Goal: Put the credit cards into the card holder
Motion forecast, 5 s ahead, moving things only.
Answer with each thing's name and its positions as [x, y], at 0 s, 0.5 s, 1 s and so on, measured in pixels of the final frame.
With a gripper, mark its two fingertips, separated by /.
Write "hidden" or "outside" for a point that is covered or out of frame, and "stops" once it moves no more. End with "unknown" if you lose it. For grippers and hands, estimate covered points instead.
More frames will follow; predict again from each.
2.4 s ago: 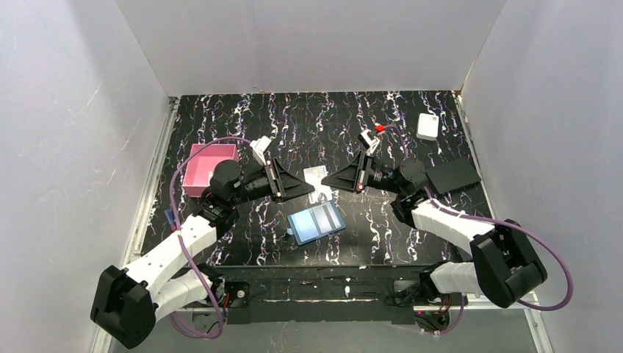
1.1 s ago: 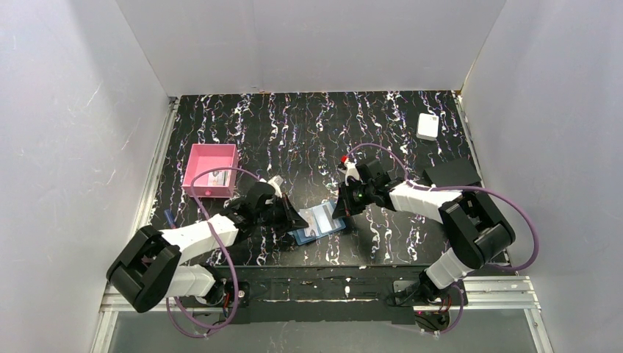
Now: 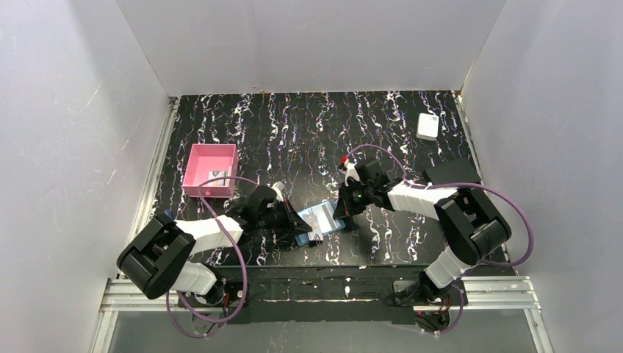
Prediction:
light printed credit card: [312, 227] [312, 228] [312, 229] [313, 226] [314, 222] [314, 221] [314, 220] [314, 219] [315, 218] [317, 218] [322, 217]
robot's left gripper: [311, 230]/[311, 230] [310, 231]/[310, 231] [311, 231]/[311, 231] [311, 231]/[311, 231] [311, 224]/[311, 224] [310, 224]/[310, 224] [310, 222]/[310, 222] [310, 221]/[310, 221] [309, 221]/[316, 216] [303, 224]/[315, 218] [316, 221]/[327, 216]

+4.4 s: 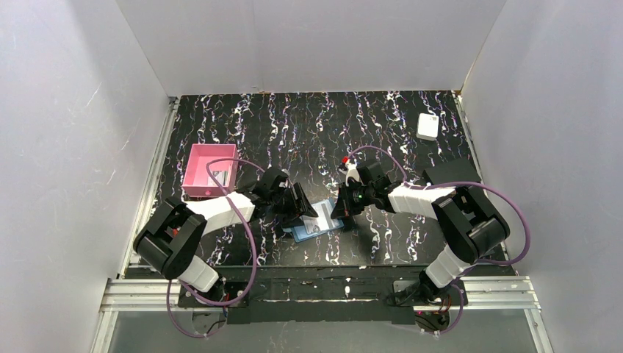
robot's left gripper: [304, 222]/[316, 216] [312, 224]/[323, 219] [316, 219]/[329, 215] [320, 218]/[334, 215] [316, 218]/[334, 217] [263, 175]/[286, 172] [215, 172]/[239, 165] [222, 174]/[243, 165] [229, 174]/[246, 166] [231, 170]/[240, 166] [233, 169]/[236, 168]
robot's right gripper: [332, 216]/[332, 216] [331, 216]/[331, 216] [336, 213]/[337, 213] [333, 214]/[334, 214] [336, 213]/[338, 213] [339, 212]/[343, 212] stops

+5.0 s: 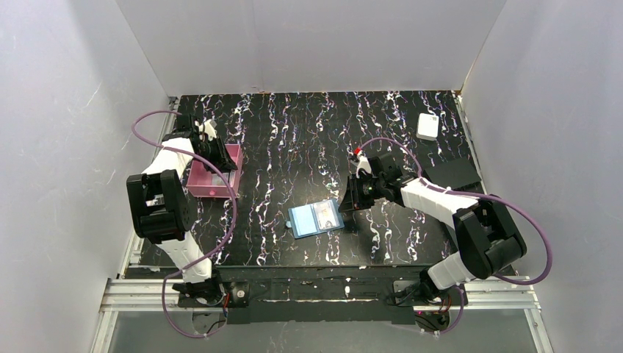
gray credit card with black stripe: [221, 177] [223, 176] [233, 175] [272, 170] [302, 177] [312, 182] [339, 181] [327, 211] [324, 222] stops
robot's left gripper: [233, 169]/[236, 168] [230, 168]/[231, 168] [220, 154]/[220, 154] [261, 136]/[261, 136] [300, 177]/[300, 177] [307, 177]/[307, 177] [285, 203]/[298, 199] [305, 219]/[307, 218] [306, 227]/[306, 227] stops
robot's right gripper: [339, 209]/[342, 209] [338, 210]/[342, 210] [338, 211]/[342, 211] [331, 205]/[339, 204] [316, 178]/[318, 180] [317, 180]/[317, 180] [342, 181]/[342, 181] [328, 208]/[328, 208] [326, 219]/[326, 219] stops

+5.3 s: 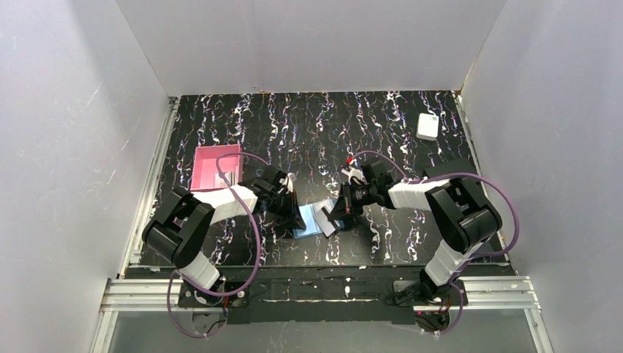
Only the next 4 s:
gray credit card with black stripe: [326, 220] [324, 218] [321, 220] [319, 219] [316, 215] stops
robot's left gripper: [305, 228]/[305, 228] [305, 228]/[305, 228] [305, 228]/[305, 228] [298, 227]/[298, 227] [298, 227]/[298, 227] [298, 227]/[298, 227] [296, 227]/[297, 227] [289, 228]/[289, 228] [289, 228]/[289, 228]
robot's right gripper: [329, 218]/[329, 218] [326, 216]/[326, 216] [323, 215]/[323, 215] [323, 218]/[323, 218] [318, 211]/[318, 211] [315, 210]/[315, 210] [314, 213]/[314, 213] [318, 210]/[323, 210] [318, 207]/[328, 206]

